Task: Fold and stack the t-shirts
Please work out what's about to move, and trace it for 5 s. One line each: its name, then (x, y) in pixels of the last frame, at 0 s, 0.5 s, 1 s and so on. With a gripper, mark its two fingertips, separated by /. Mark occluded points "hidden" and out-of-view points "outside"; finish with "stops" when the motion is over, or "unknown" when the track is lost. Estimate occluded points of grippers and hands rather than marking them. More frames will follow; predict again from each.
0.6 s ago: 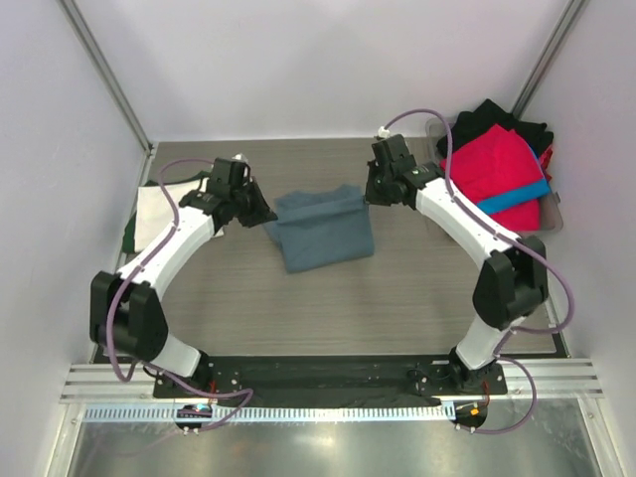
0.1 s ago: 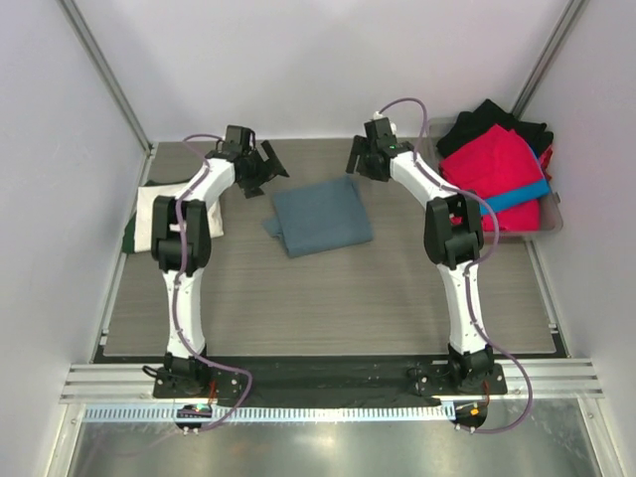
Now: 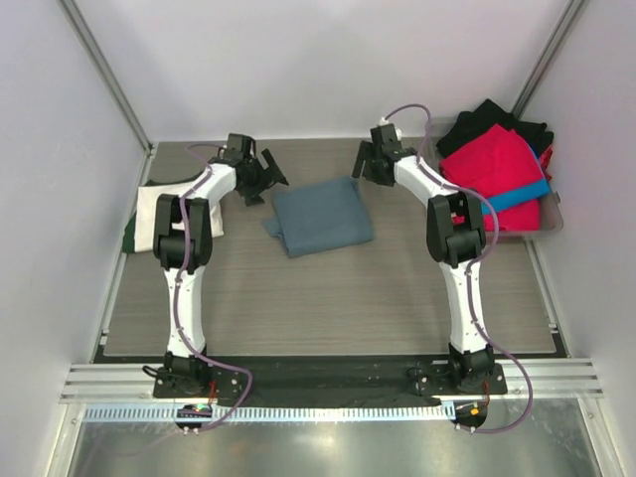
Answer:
blue-grey t-shirt: (321, 218) (321, 218) (321, 218) (322, 218) (323, 219) (324, 222) (325, 223) (332, 225) (338, 228) stops
folded white t-shirt: (178, 214) (178, 214) (178, 214) (178, 214) (178, 214) (178, 214) (181, 214) (208, 215) (224, 216) stops
folded dark green t-shirt: (170, 214) (170, 214) (170, 214) (170, 214) (170, 214) (170, 214) (173, 214) (197, 214) (212, 214) stops
robot's left gripper: (266, 200)/(288, 183) (265, 207)/(287, 190) (272, 207)/(286, 198) (278, 203)/(296, 192) (221, 196)/(252, 186) (205, 215)/(229, 213) (218, 220)/(219, 220) (255, 224)/(262, 224) (259, 198)/(290, 195) (300, 204)/(326, 203) (314, 196)/(338, 194)
robot's right gripper: (354, 177)/(376, 182) (356, 184)/(373, 190) (347, 182)/(360, 187) (344, 189)/(357, 193) (350, 196)/(363, 199) (356, 206)/(370, 209) (363, 212)/(367, 213) (373, 220)/(381, 222) (377, 219)/(395, 226) (381, 225)/(401, 234) (385, 223)/(401, 232)

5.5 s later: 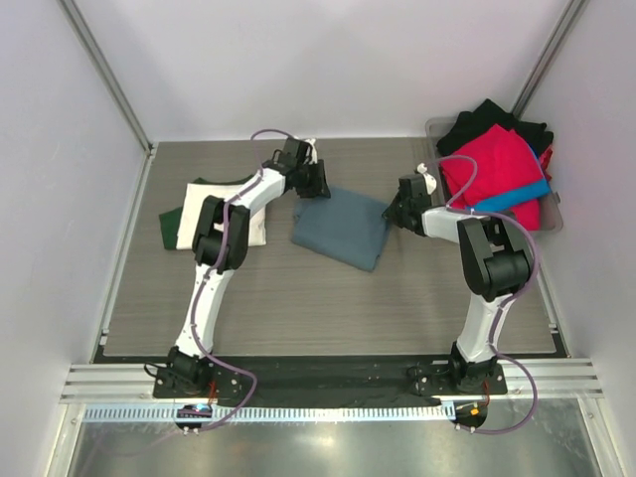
blue-grey t-shirt: (340, 227) (340, 243) (310, 256) (250, 242) (213, 224) (210, 217) (214, 213) (218, 212) (218, 212) (215, 212) (205, 211)
folded white t-shirt: (224, 216) (224, 216) (223, 214) (223, 214) (223, 214) (223, 214) (222, 214) (222, 214) (222, 214) (219, 214) (210, 214)
robot's left gripper: (323, 197)/(331, 196) (316, 218)/(316, 218) (286, 226)/(287, 226) (209, 224)/(209, 224) (173, 193)/(173, 192) (178, 192)/(179, 192) (185, 185)/(194, 177) (177, 184)/(203, 164) (249, 197)/(282, 187) (275, 222)/(304, 217) (246, 226)/(275, 217)
robot's right gripper: (385, 215)/(388, 217) (377, 216)/(377, 217) (340, 225)/(341, 225) (274, 217)/(274, 217) (237, 201)/(238, 201) (237, 194)/(237, 194) (247, 183)/(267, 183) (265, 190)/(286, 188) (321, 231)/(343, 226) (354, 263)/(377, 259) (362, 266)/(389, 263)

